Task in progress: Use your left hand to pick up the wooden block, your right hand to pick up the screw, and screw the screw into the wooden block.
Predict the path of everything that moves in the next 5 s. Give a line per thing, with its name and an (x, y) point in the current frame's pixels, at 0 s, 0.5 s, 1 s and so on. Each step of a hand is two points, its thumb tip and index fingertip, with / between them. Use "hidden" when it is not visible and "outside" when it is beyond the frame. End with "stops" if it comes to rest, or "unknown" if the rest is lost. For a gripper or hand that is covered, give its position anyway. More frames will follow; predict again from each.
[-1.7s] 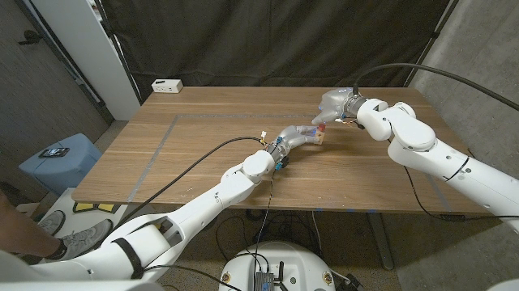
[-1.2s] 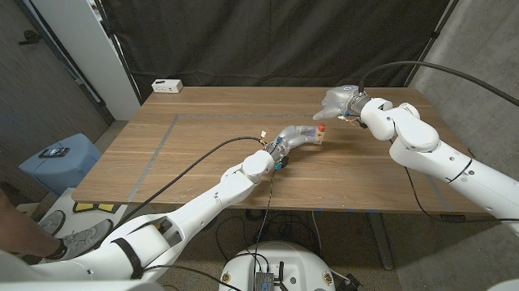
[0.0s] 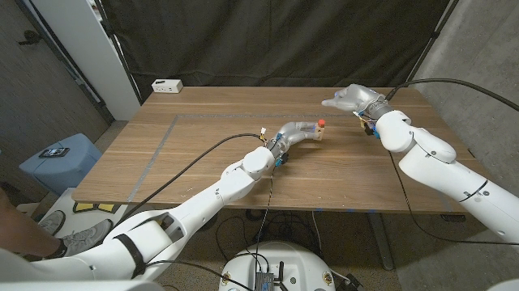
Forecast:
right robot hand: (336, 95)/(323, 103) (339, 95)/(327, 100) (343, 95)/(331, 97) (345, 94)/(335, 95) (345, 92)/(335, 97) (344, 91)/(334, 98) (344, 93)/(332, 100) (342, 94)/(330, 101) (339, 97)/(327, 105) (337, 100)/(325, 107) (335, 102)/(323, 109)

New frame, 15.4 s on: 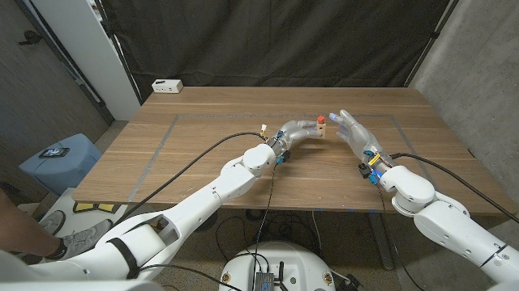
right robot hand: (342, 111)/(331, 116) (344, 110)/(333, 114) (341, 110)/(331, 115) (338, 110)/(328, 115) (336, 110)/(326, 115) (335, 110)/(324, 115) (334, 110)/(323, 115) (333, 111)/(323, 115) (334, 112)/(323, 116) stops

